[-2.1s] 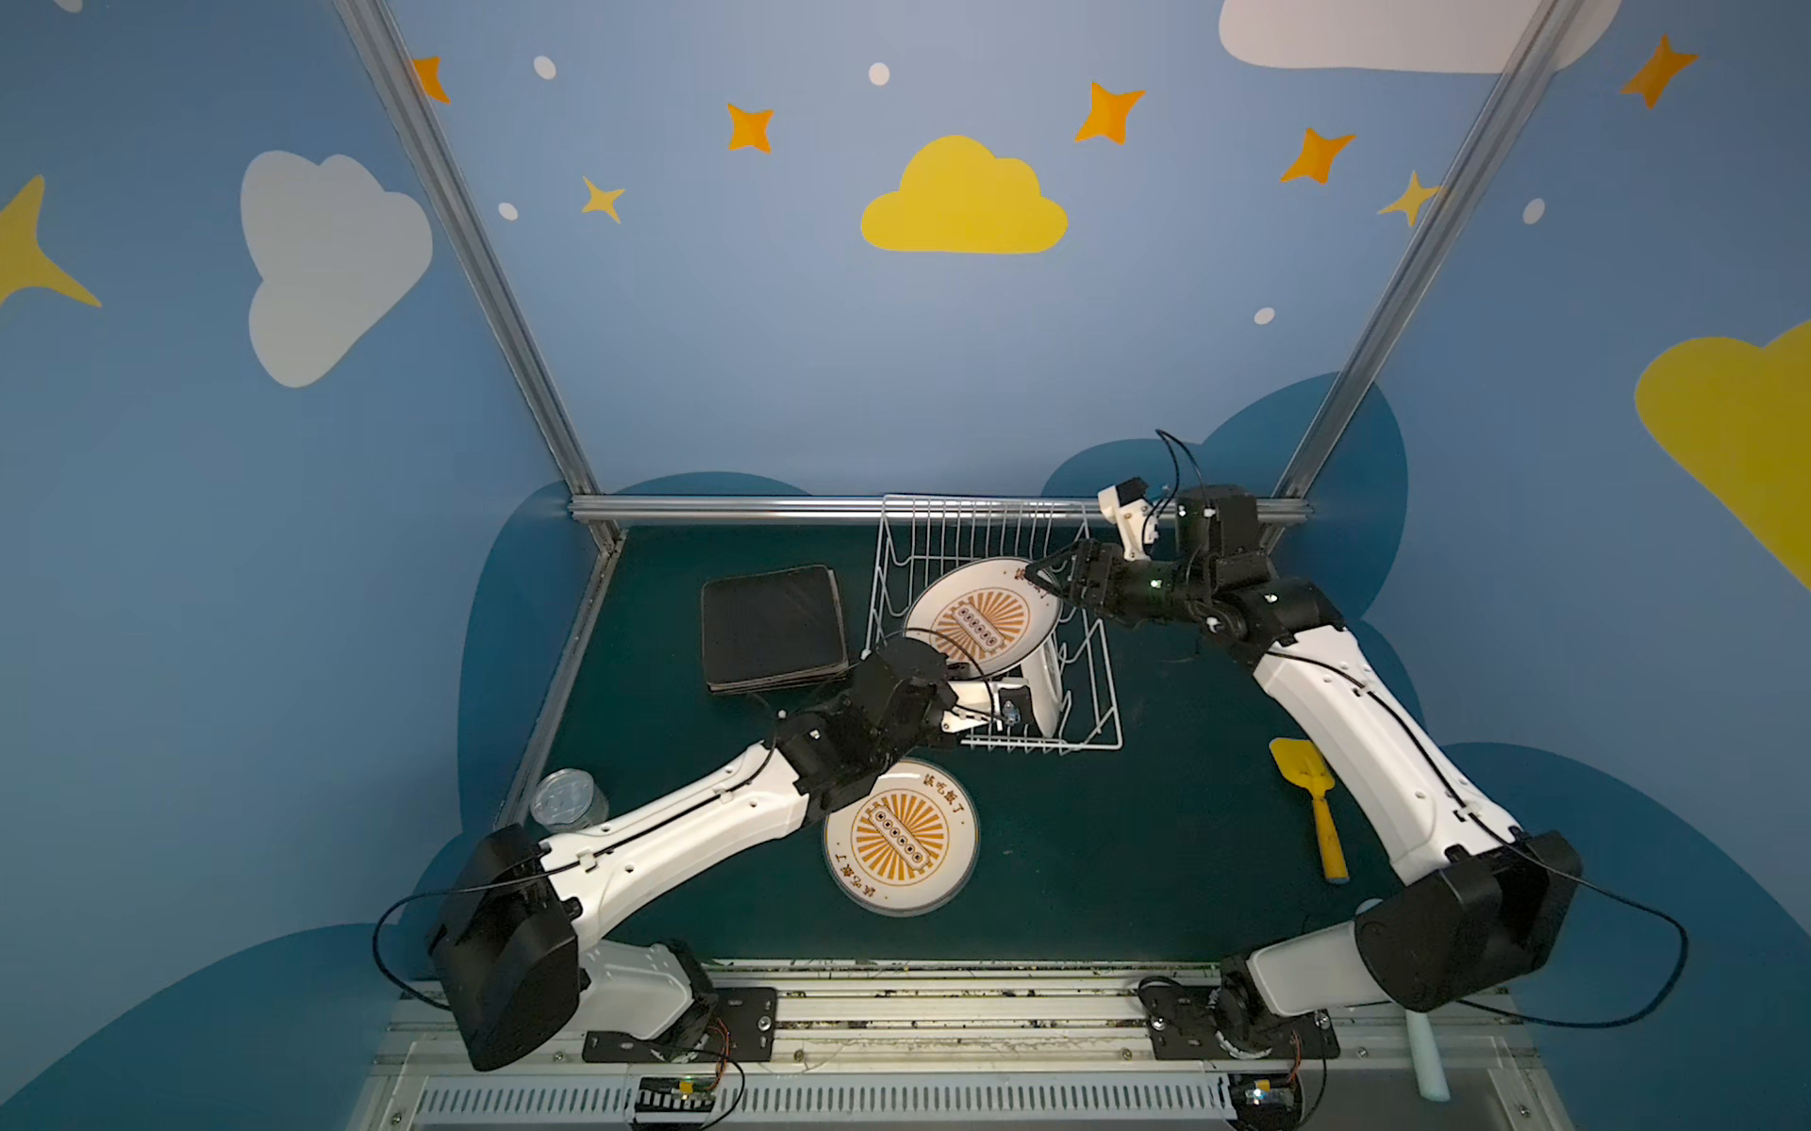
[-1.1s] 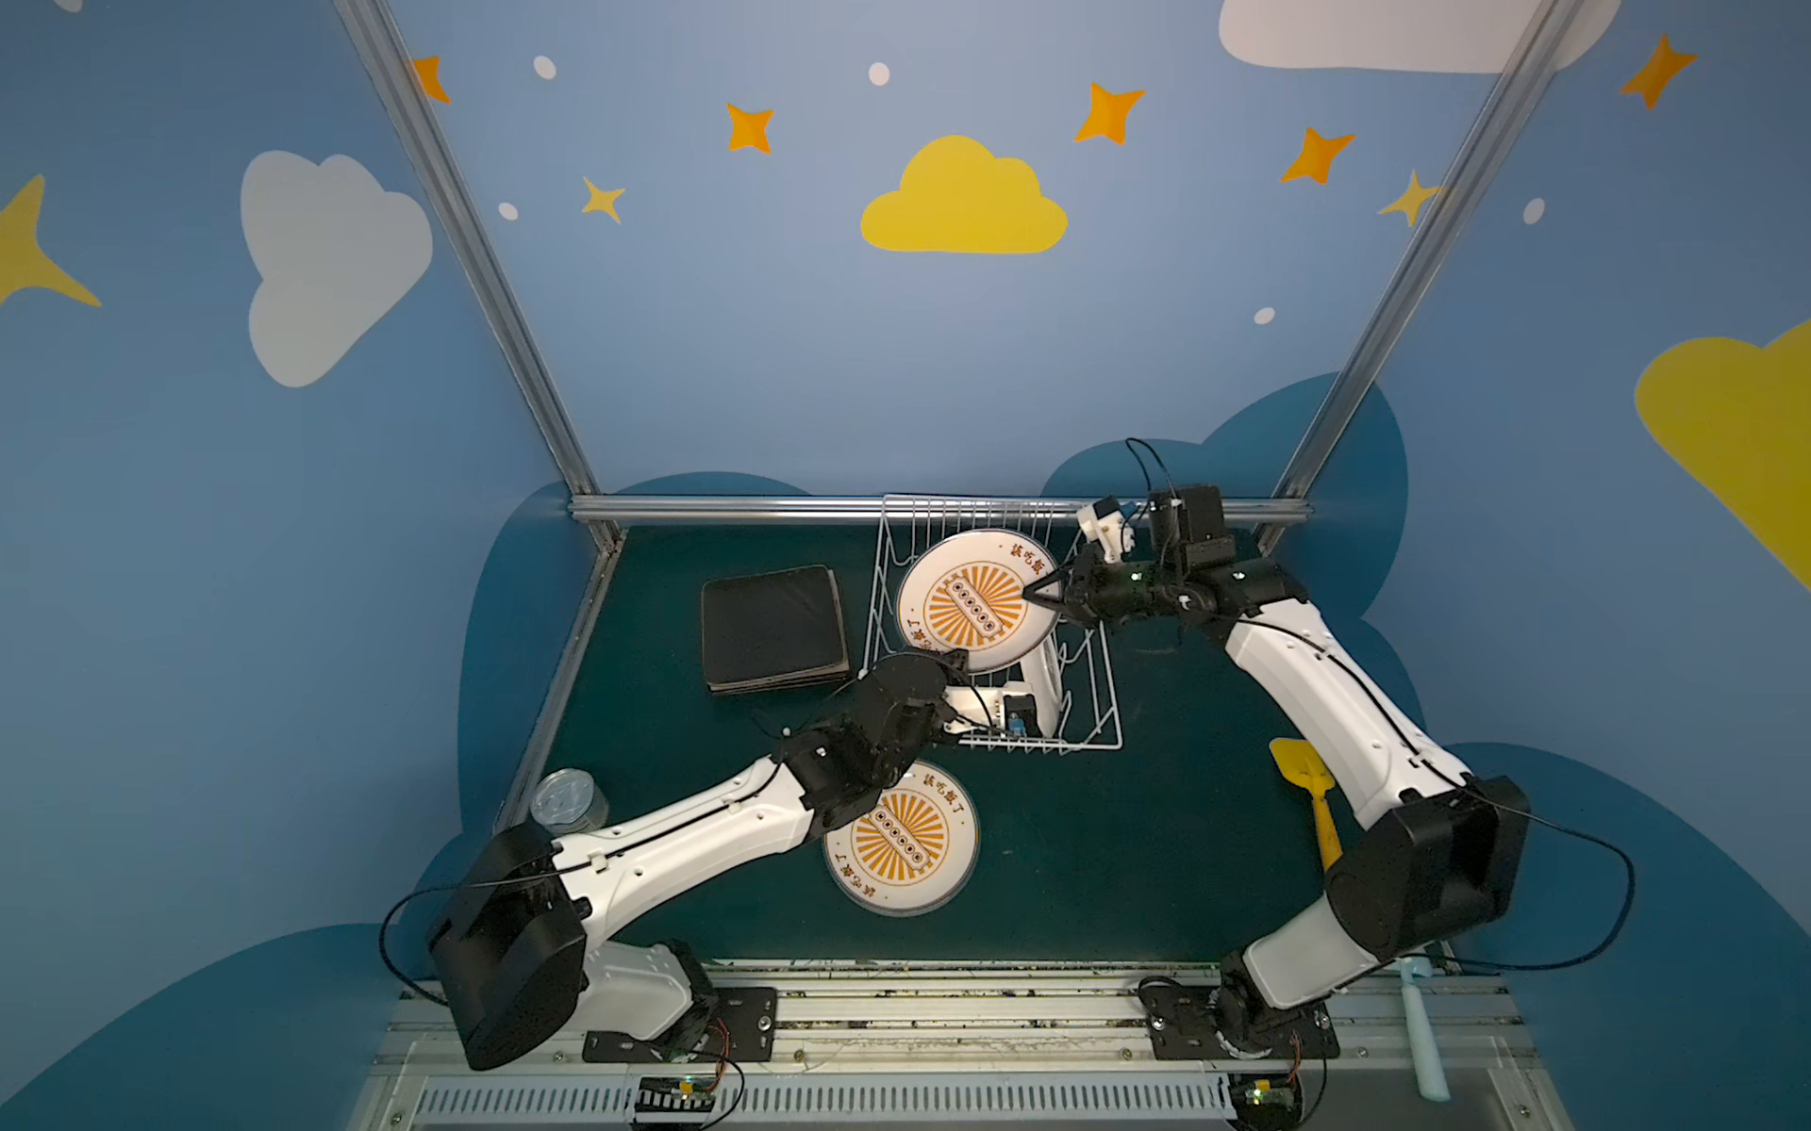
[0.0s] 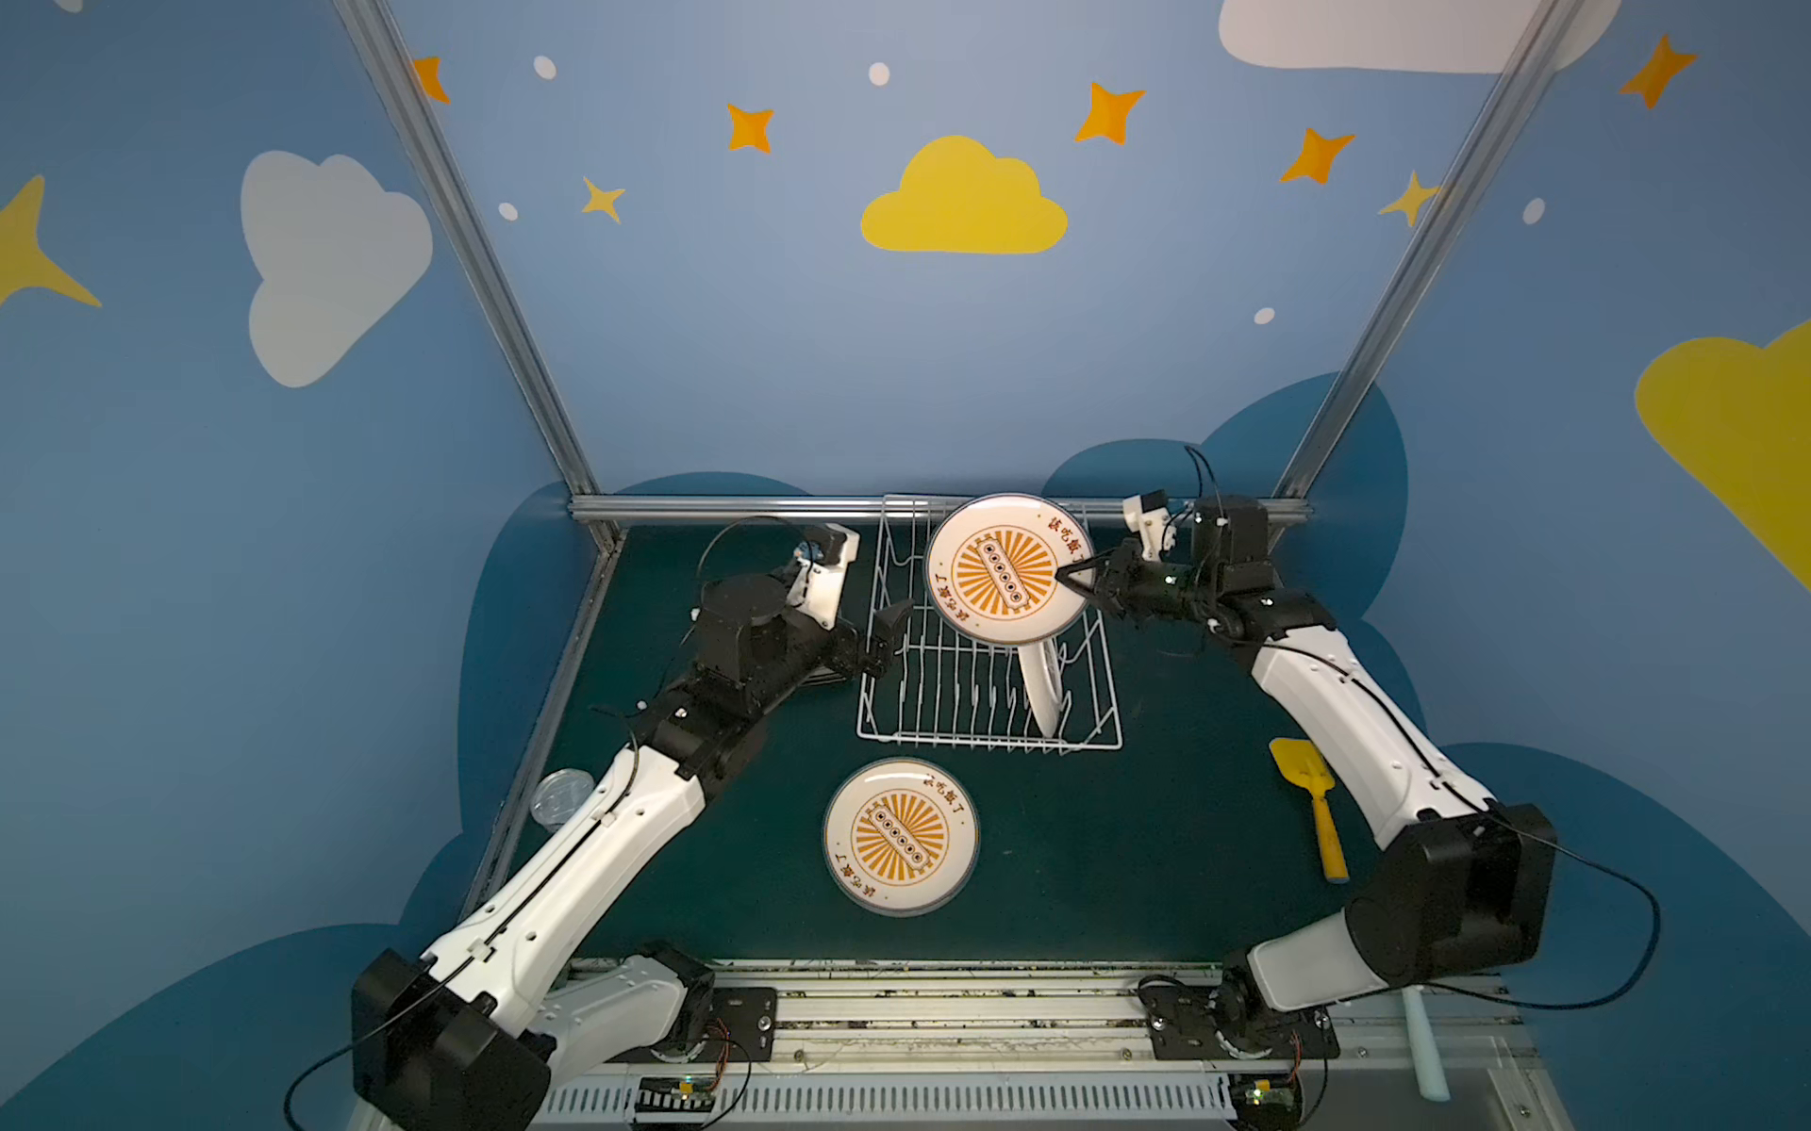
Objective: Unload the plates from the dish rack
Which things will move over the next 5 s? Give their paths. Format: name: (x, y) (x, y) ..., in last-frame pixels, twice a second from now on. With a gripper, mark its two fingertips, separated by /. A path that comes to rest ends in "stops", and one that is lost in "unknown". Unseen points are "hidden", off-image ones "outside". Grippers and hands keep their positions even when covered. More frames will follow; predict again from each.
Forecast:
white plate with orange sunburst: (1007, 571) (1002, 575) (996, 577) (992, 583) (972, 613) (929, 717) (893, 811) (867, 851) (864, 851) (876, 844) (886, 843)
robot's left gripper: (836, 570)/(906, 601) (910, 590)/(950, 580) (945, 582)/(957, 575) (943, 588)/(944, 587) (915, 604)/(916, 603) (875, 721)/(877, 720) (838, 813)/(840, 811) (815, 874)/(817, 872) (815, 871)/(816, 868) (828, 869)/(841, 855) (829, 861)/(863, 827)
robot's right gripper: (1058, 573)/(1060, 574) (1053, 575)/(1054, 577) (1047, 578)/(1048, 579) (1040, 580)/(1045, 584) (1047, 588)/(1080, 589) (1040, 653)/(1076, 618) stops

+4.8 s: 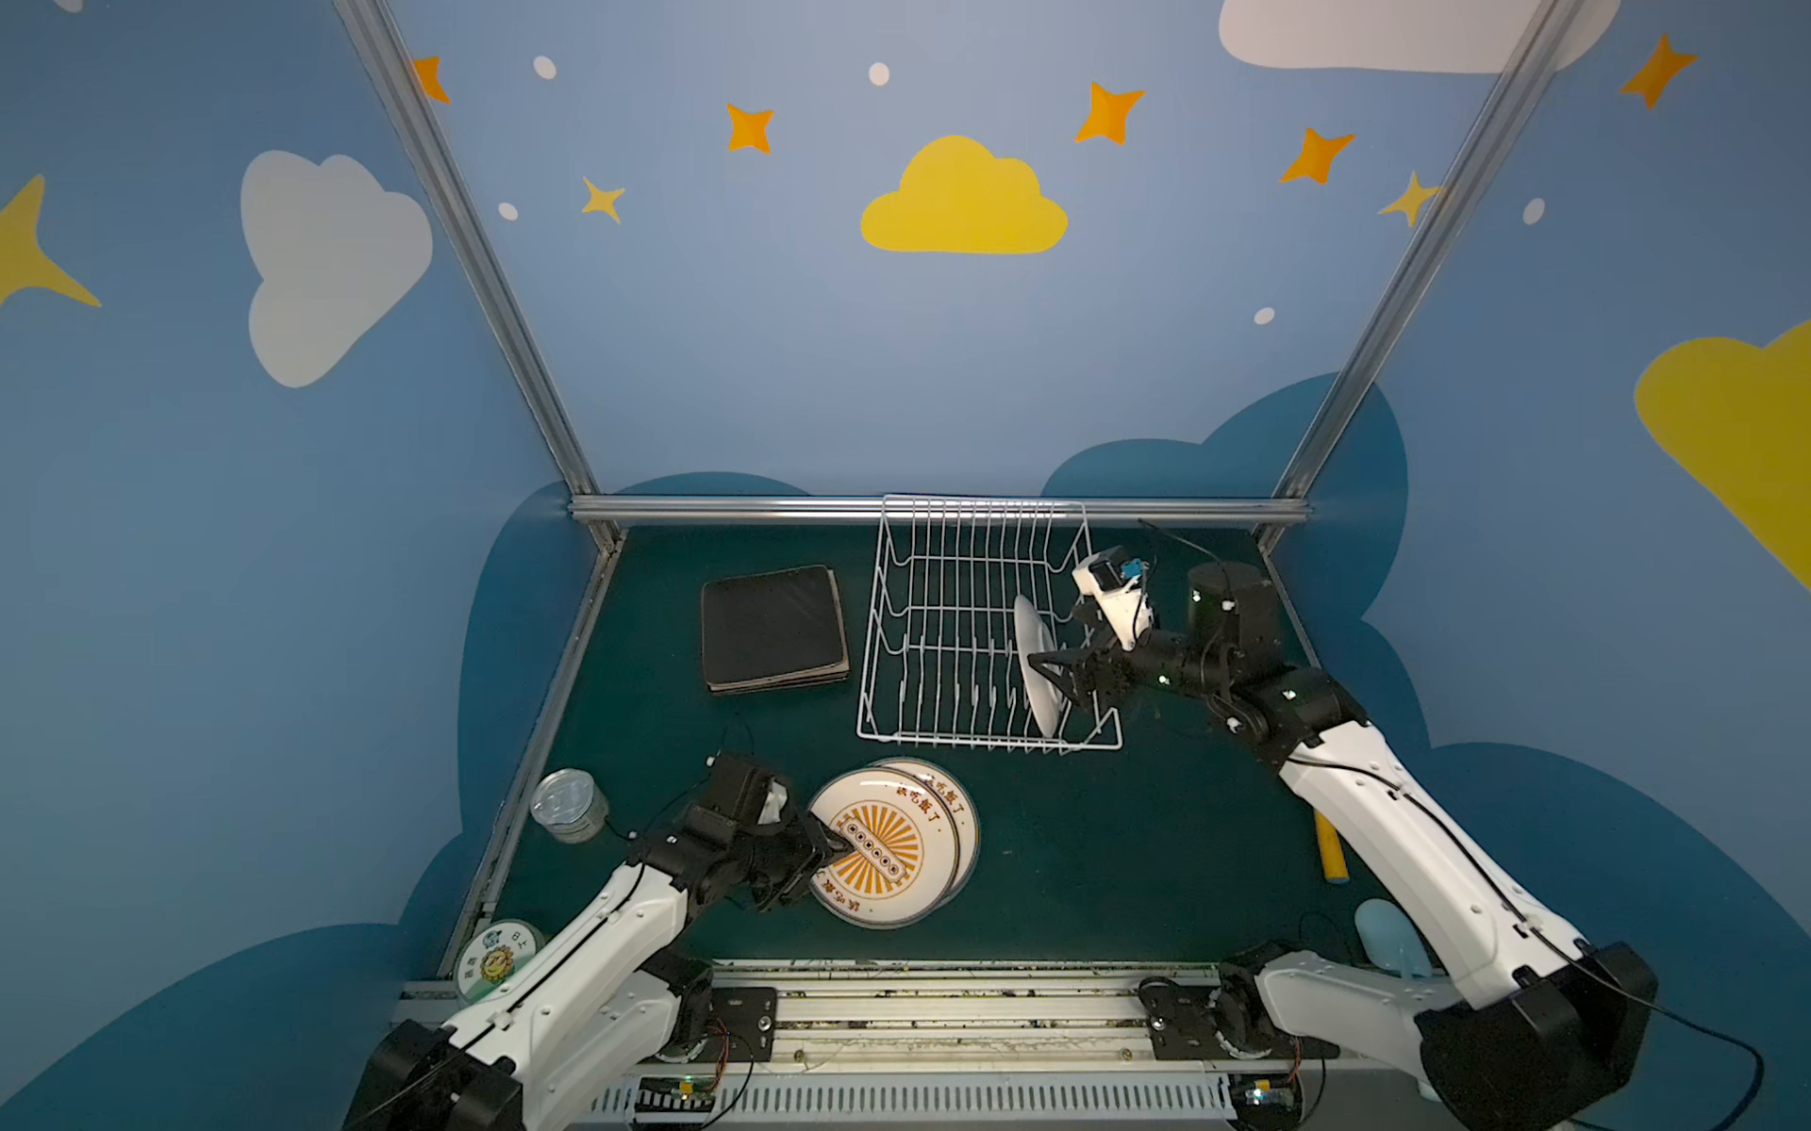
robot's left gripper: (829, 872)/(850, 848) (826, 863)/(868, 825) (823, 855)/(878, 814) (818, 815)/(878, 780) (846, 681)/(899, 664) (936, 627)/(975, 620) (1017, 634)/(1052, 634) (1026, 655)/(1044, 656) (1042, 656)/(1049, 656) (1045, 654)/(1047, 653) (1055, 646)/(1058, 645)
robot's right gripper: (1031, 658)/(1071, 614) (1030, 658)/(1070, 615) (1029, 659)/(1068, 616) (1030, 657)/(1070, 615) (1041, 645)/(1090, 609) (1077, 651)/(1131, 634) (1101, 660)/(1156, 655) stops

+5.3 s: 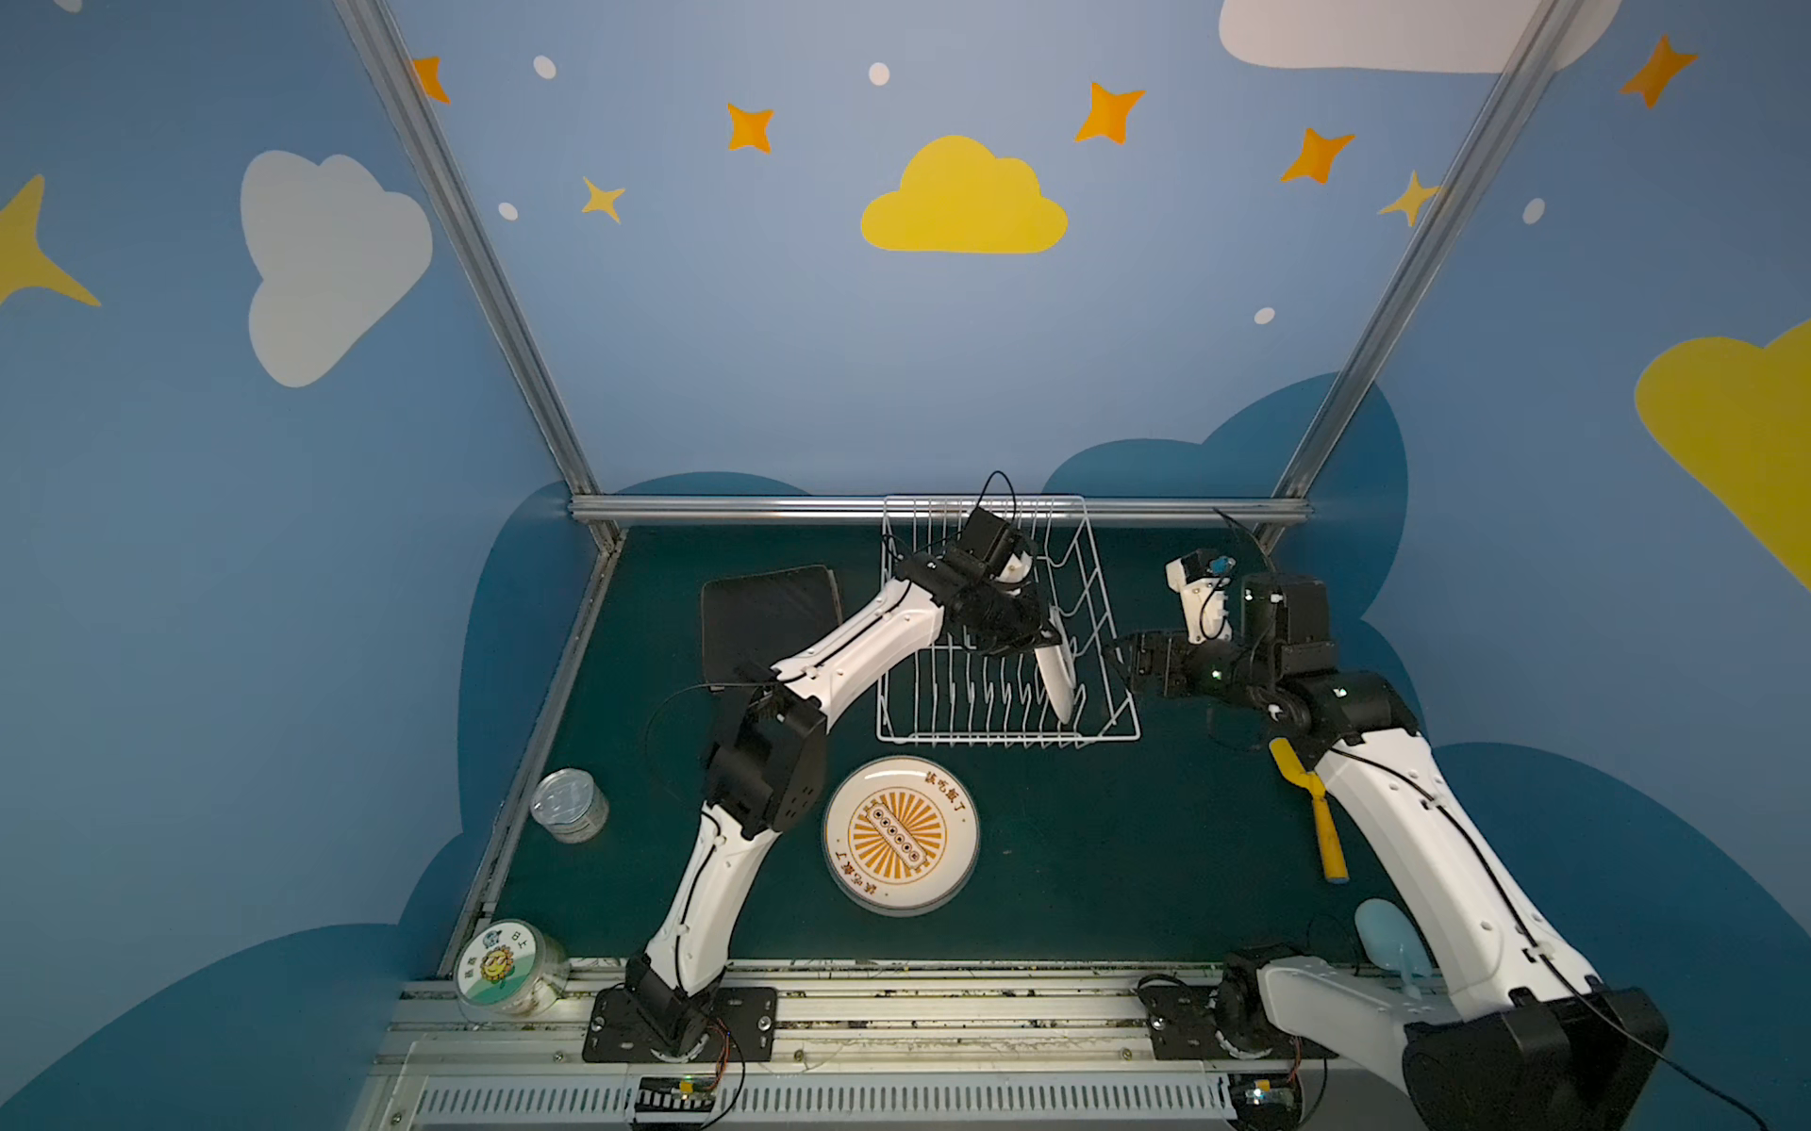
white plate with red characters: (1053, 653) (1053, 616) (1013, 560) (1006, 584) (1024, 602) (1027, 603) (1023, 600) (1021, 591) stops
robot's left gripper: (1056, 638)/(1058, 637) (1053, 604)/(1055, 603) (1014, 576)/(1017, 577) (993, 629)/(995, 632) (998, 647)/(998, 650) (1001, 633)/(1001, 635) (996, 635)/(996, 638) (980, 592)/(994, 657) (830, 549)/(905, 585) (892, 597)/(935, 578) (966, 580)/(976, 564)
robot's right gripper: (1107, 647)/(1163, 644) (1118, 628)/(1176, 630) (1137, 581)/(1184, 606) (1112, 550)/(1143, 582) (1071, 569)/(1101, 596) (1068, 594)/(1085, 609) (1061, 600)/(1063, 603) (1061, 588)/(1063, 590) (1077, 573)/(1079, 576) (1069, 574)/(1071, 576) (1061, 578)/(1062, 579)

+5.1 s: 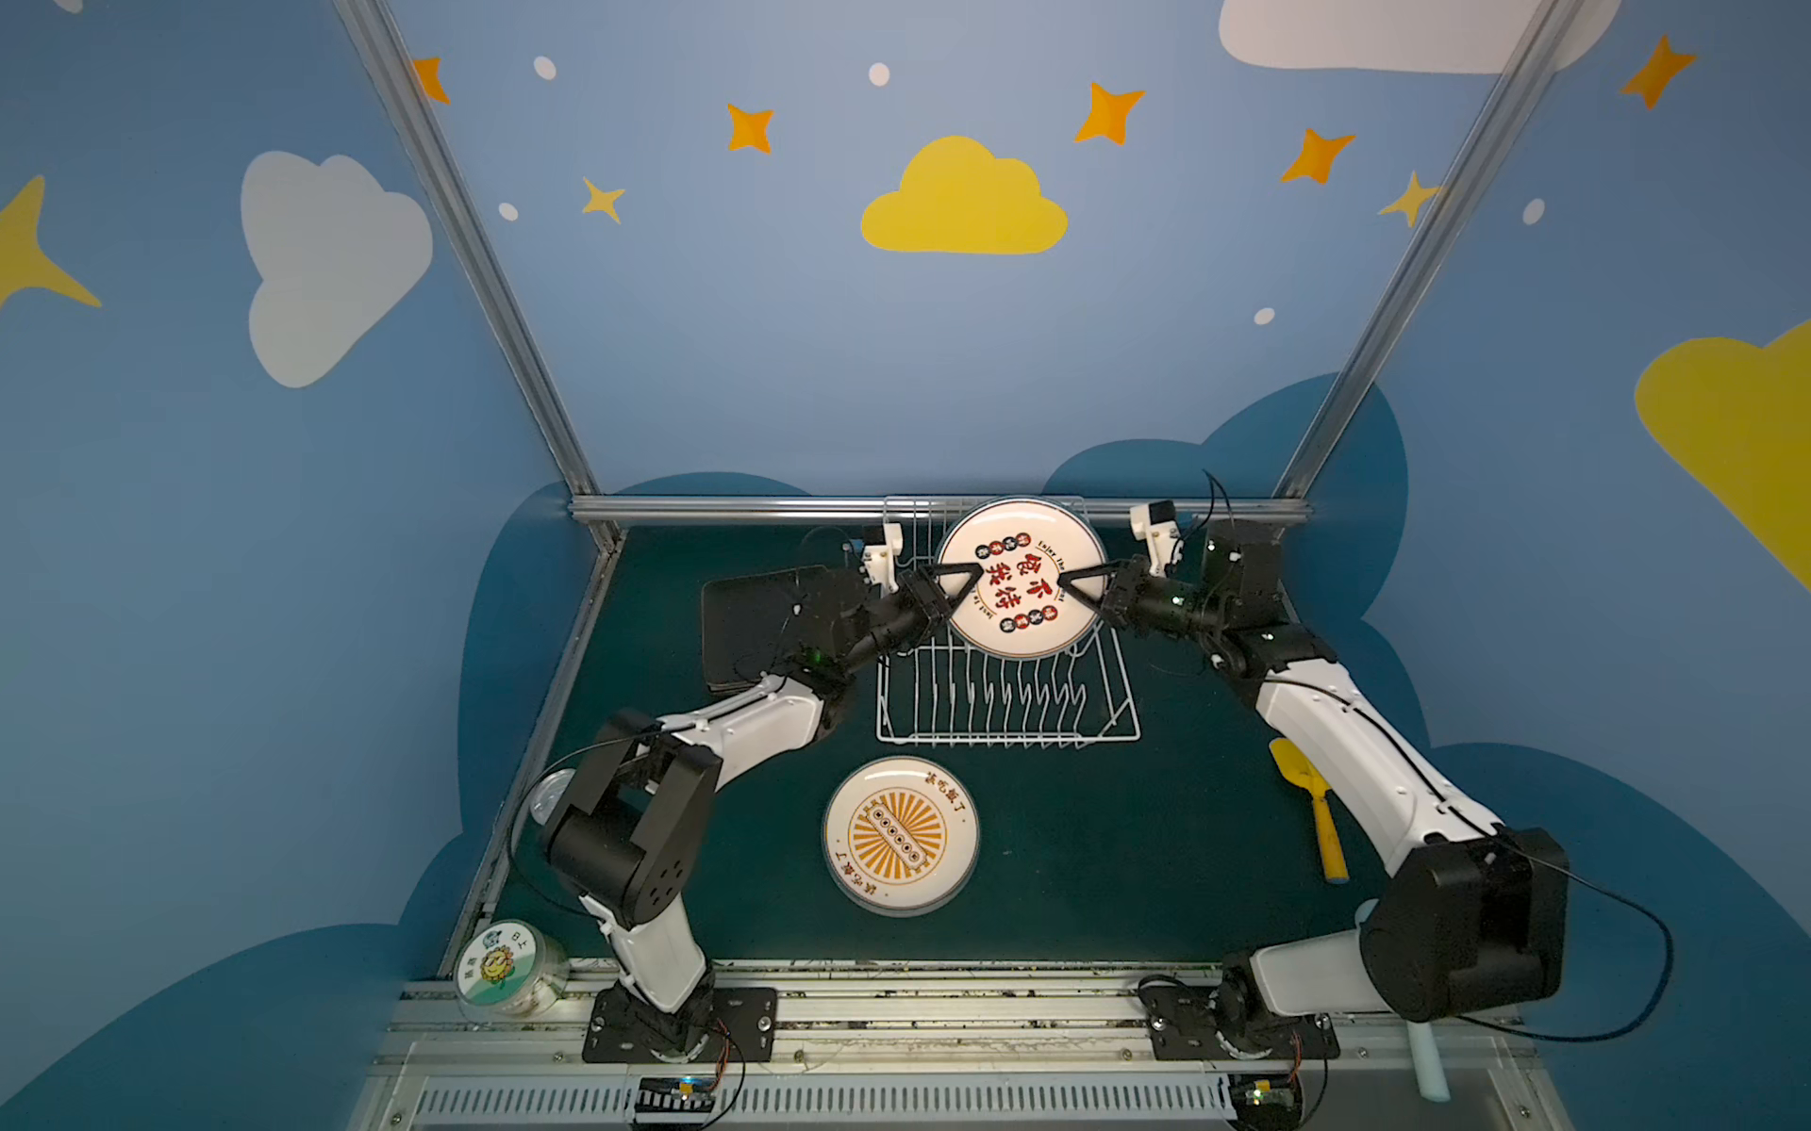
white plate with red characters: (1022, 580) (1011, 586) (985, 602) (938, 662) (894, 759) (874, 832) (876, 849) (879, 844) (882, 843) stops
robot's left gripper: (972, 578)/(979, 566) (978, 579)/(979, 578) (944, 596)/(945, 594) (901, 646)/(902, 645) (847, 752)/(849, 750) (833, 837)/(835, 835) (834, 840)/(836, 838) (837, 843)/(843, 836) (828, 842)/(859, 808) (821, 834)/(864, 790) (802, 840)/(853, 793)
robot's right gripper: (1060, 578)/(1061, 580) (1057, 580)/(1060, 584) (1057, 578)/(1086, 593) (1074, 591)/(1114, 577) (1057, 626)/(1096, 596) (1043, 640)/(1082, 605) (1039, 650)/(1078, 612) (1034, 665)/(1071, 625) (1023, 705)/(1047, 655) (1014, 726)/(1033, 672) (1011, 733)/(1030, 679)

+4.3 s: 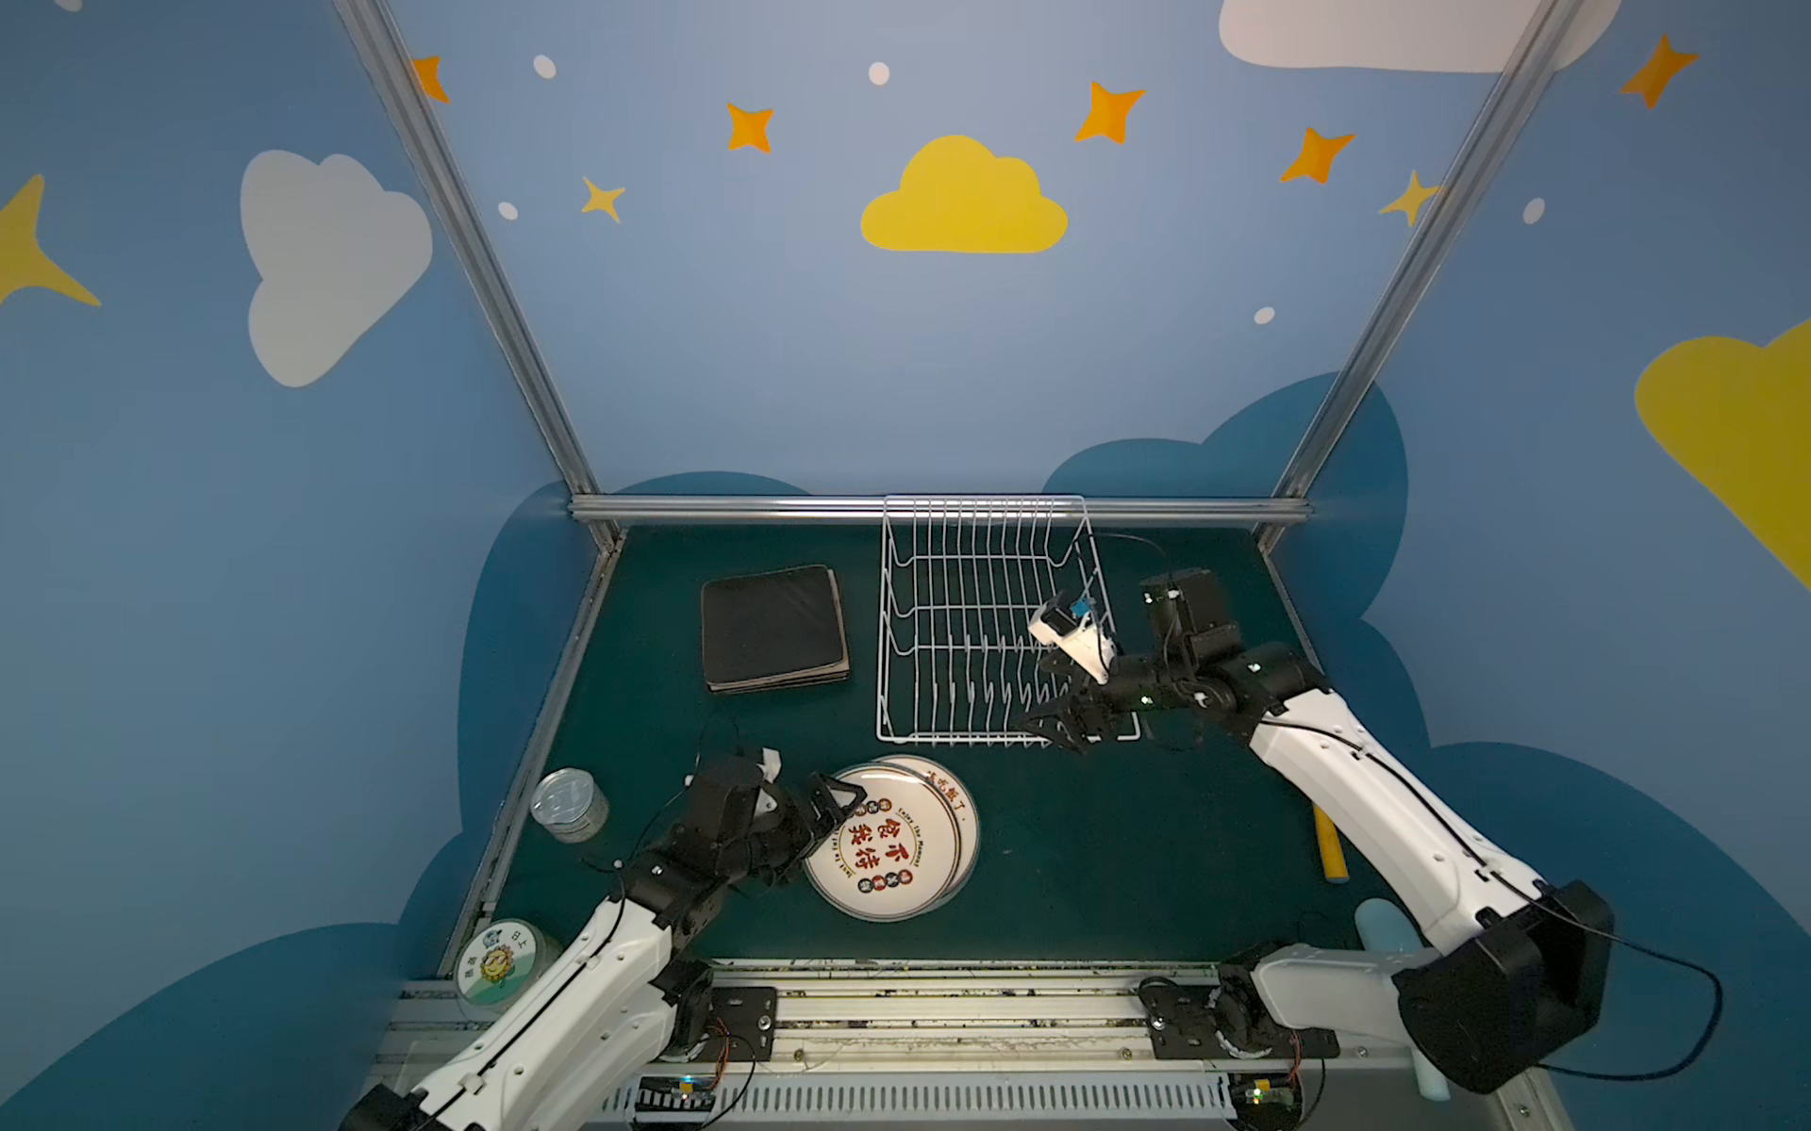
robot's left gripper: (822, 839)/(861, 795) (803, 845)/(853, 799) (800, 834)/(854, 789) (776, 759)/(840, 732) (717, 667)/(797, 674) (643, 748)/(719, 731) (645, 736)/(716, 715) (658, 707)/(726, 691) (675, 694)/(742, 683) stops
robot's right gripper: (1018, 722)/(1039, 669) (1013, 728)/(1033, 675) (1011, 731)/(1030, 677) (1009, 721)/(1032, 665) (1109, 616)/(1169, 604) (1195, 688)/(1261, 712) (1192, 653)/(1258, 673) (1177, 687)/(1241, 703) (1162, 692)/(1225, 703) stops

